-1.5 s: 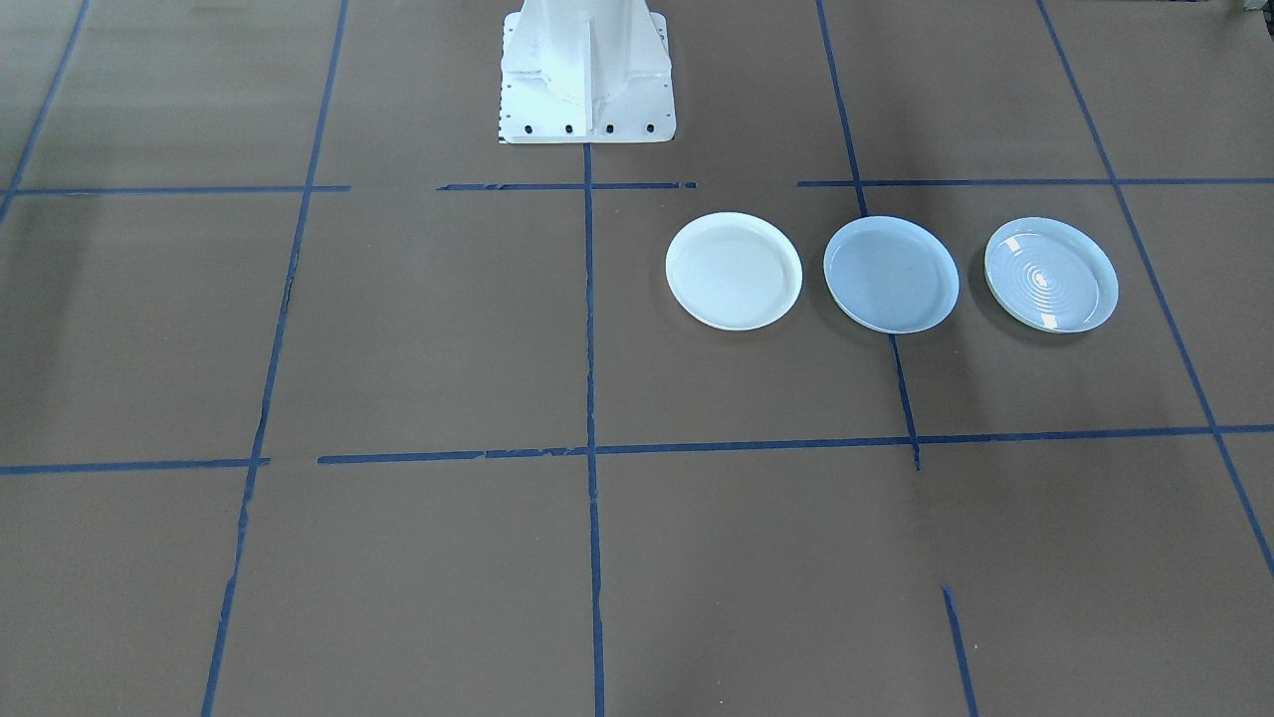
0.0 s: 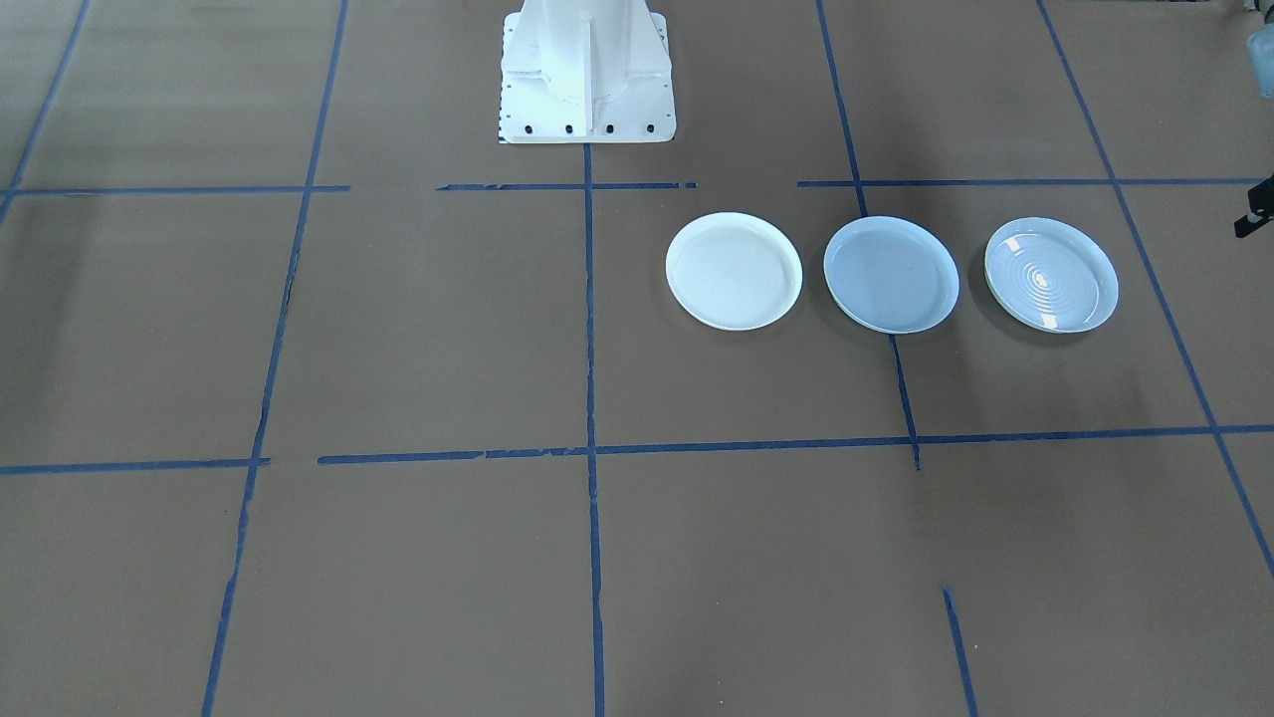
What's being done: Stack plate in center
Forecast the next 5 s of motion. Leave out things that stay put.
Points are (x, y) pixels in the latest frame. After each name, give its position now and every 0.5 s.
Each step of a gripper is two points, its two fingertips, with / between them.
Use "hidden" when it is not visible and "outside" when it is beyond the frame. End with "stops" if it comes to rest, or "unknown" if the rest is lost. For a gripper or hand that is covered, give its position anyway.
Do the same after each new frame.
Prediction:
light blue plate: (1051, 275) (1051, 275) (1051, 275) (1051, 275) (1051, 275) (1049, 272) (1034, 247) (1011, 252) (988, 257) (956, 259) (919, 260)
black gripper: (1238, 233)/(1272, 245) (1183, 249)/(1226, 261) (1129, 264)/(1180, 278) (1102, 270)/(1149, 283) (1097, 270)/(1130, 280) (1093, 267)/(1111, 274) (1090, 253)/(1096, 257) (1069, 252)/(1075, 256) (1047, 251)/(1053, 255) (1016, 252)/(1022, 256) (978, 254)/(984, 258)

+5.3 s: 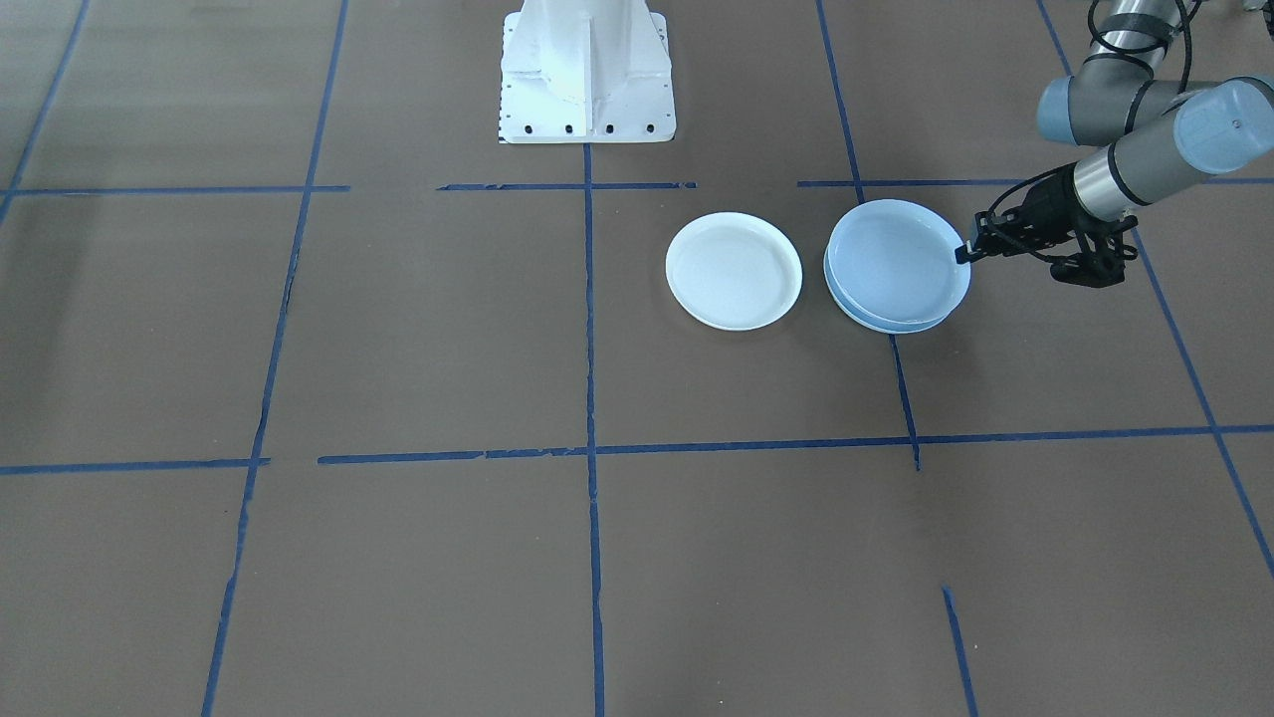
white plate: (735, 271) (735, 271) (735, 271) (735, 271) (735, 271) (735, 271) (731, 272) (725, 273) (748, 262) (772, 250) (804, 242)
black gripper: (958, 255)/(963, 259) (945, 249)/(975, 256) (925, 243)/(976, 252) (844, 241)/(885, 241) (763, 239)/(794, 230) (760, 253)/(784, 241) (765, 254)/(781, 248) (772, 245)/(778, 249) (801, 235)/(807, 239) (832, 225)/(838, 229) (868, 221)/(874, 225)

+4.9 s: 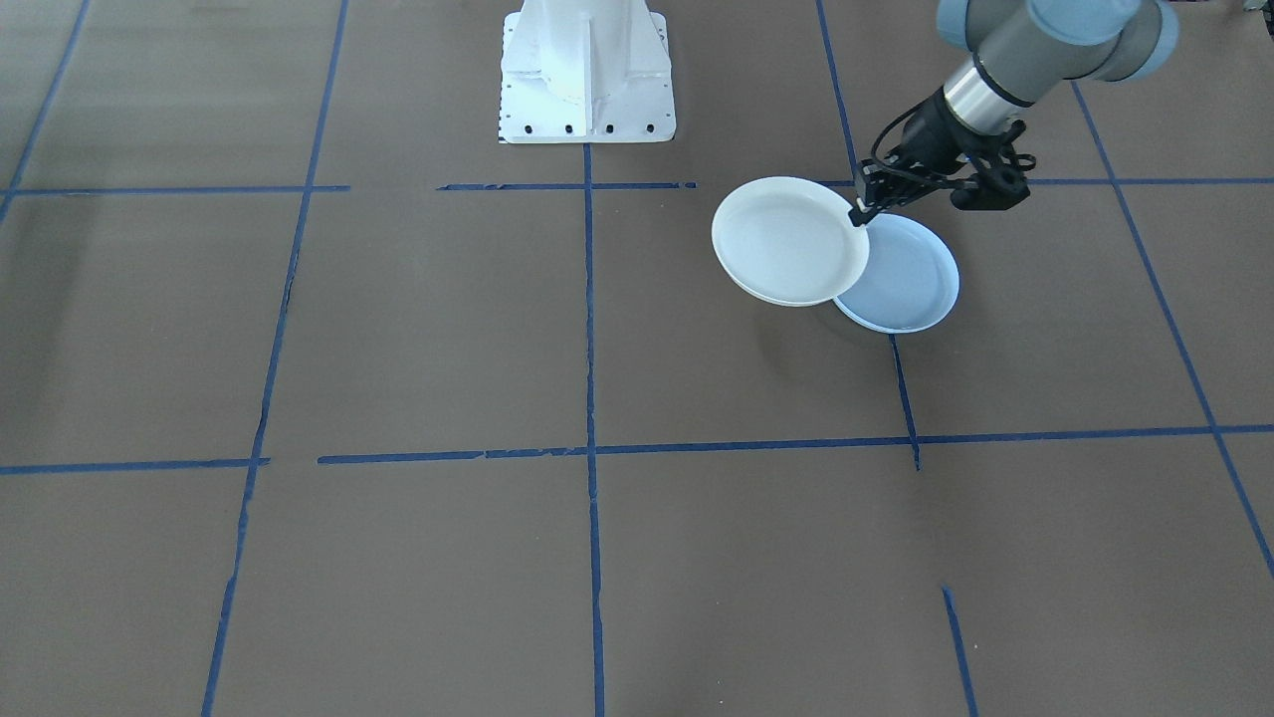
white plate: (790, 241) (845, 246) (894, 251) (898, 256) (901, 260) (896, 266) stops
black gripper: (854, 217)/(860, 221) (908, 232)/(914, 236) (956, 245)/(962, 249) (960, 248)/(966, 252) (968, 252)/(979, 257) (991, 258)/(1026, 268) (1013, 263)/(1071, 279) outside outside outside outside

